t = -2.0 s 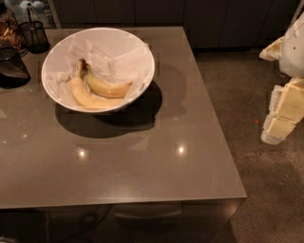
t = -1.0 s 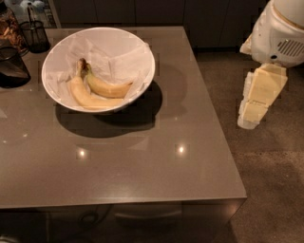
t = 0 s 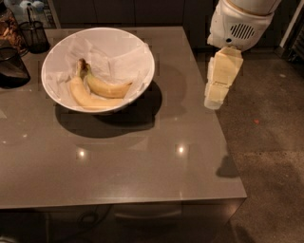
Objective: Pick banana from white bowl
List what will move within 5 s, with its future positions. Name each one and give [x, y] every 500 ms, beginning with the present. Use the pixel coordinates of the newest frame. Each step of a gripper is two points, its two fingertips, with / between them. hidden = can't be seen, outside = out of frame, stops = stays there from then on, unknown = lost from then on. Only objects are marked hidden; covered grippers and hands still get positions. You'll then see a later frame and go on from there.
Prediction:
robot gripper: [212, 106]/[209, 43] [176, 99]/[179, 40] [147, 93]/[153, 37] [129, 88]/[136, 34] [120, 84]/[129, 33] [114, 82]/[124, 33] [113, 84]/[124, 37] [113, 83]/[123, 40] [114, 76]/[125, 39] [111, 78]/[121, 44] [110, 79]/[119, 49]

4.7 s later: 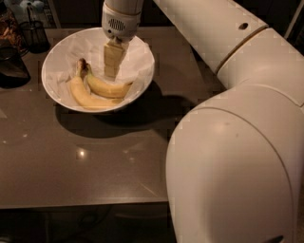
yellow banana with greenish neck: [107, 87] [107, 87] [107, 87] [107, 87] [107, 87] [107, 87] [107, 87] [108, 86] [110, 84] [112, 78] [112, 76]
robot gripper: [110, 78]/[119, 46] [110, 80]/[119, 50] [110, 83]/[117, 55] [109, 88]/[116, 60] [109, 93]/[115, 65] [109, 95]/[114, 72] [110, 97]/[114, 78] [111, 97]/[114, 83] [114, 95]/[116, 81] [115, 92]/[118, 77] [116, 90]/[119, 75]

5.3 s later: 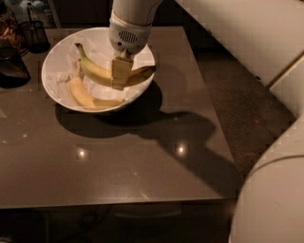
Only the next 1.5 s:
yellow banana with greenish neck: [113, 74] [117, 76] [125, 83] [131, 88]
robot gripper: [118, 89]/[121, 73] [121, 93]/[125, 76] [129, 101]/[133, 83] [134, 107]/[138, 88]

